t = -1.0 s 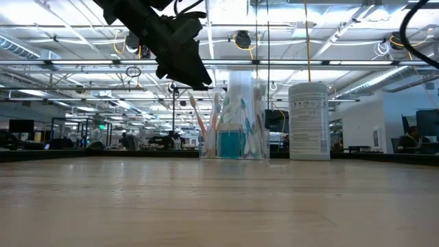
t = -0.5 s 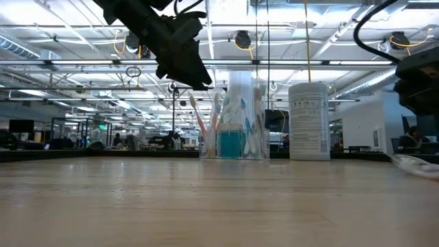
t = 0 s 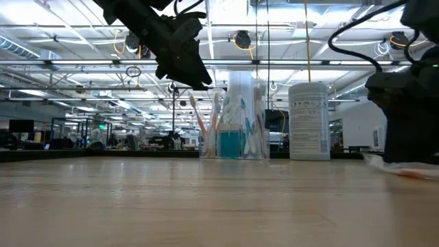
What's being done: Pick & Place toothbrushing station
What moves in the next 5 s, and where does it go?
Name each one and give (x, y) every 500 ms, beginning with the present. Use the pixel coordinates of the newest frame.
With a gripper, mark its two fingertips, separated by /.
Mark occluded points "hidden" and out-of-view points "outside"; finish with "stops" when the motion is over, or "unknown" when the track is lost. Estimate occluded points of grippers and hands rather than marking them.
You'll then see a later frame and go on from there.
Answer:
orange and white toothbrush: (414, 169) (406, 169) (349, 145) (314, 131) (285, 119) (261, 109) (259, 106) (256, 104) (256, 104) (262, 117) (265, 120)
robot's left gripper: (204, 88)/(210, 83) (203, 88)/(210, 83) (204, 88)/(210, 83) (197, 58)/(202, 51) (197, 57)/(202, 51) (196, 58)/(201, 52) (195, 60)/(200, 54) (195, 60)/(200, 54) (194, 61)/(199, 55) (188, 68)/(193, 63) (189, 67)/(195, 60)
robot's right gripper: (389, 157)/(401, 163) (378, 158)/(387, 163) (332, 139)/(333, 139) (267, 51)/(267, 51) (271, 66)/(271, 66) (264, 87)/(264, 87) (262, 73)/(262, 73) (261, 66)/(261, 66) (251, 83)/(251, 83) (265, 97)/(265, 97) (270, 107)/(270, 107)

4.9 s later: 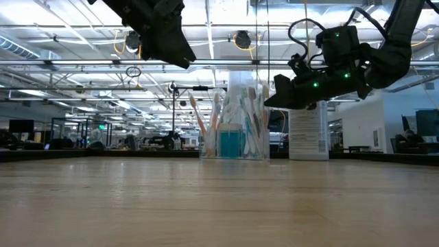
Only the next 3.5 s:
robot's left gripper: (189, 67)/(195, 60) (189, 67)/(195, 60) (164, 38)/(168, 29) (135, 18)/(131, 8) (115, 29)/(107, 20) (111, 51)/(102, 43) (111, 61)/(100, 52) (110, 66)/(100, 55)
robot's right gripper: (270, 105)/(270, 105) (270, 97)/(272, 97) (294, 85)/(296, 87) (326, 53)/(324, 59) (343, 46)/(338, 53) (343, 50)/(338, 56) (342, 56)/(337, 62) (342, 56)/(337, 62)

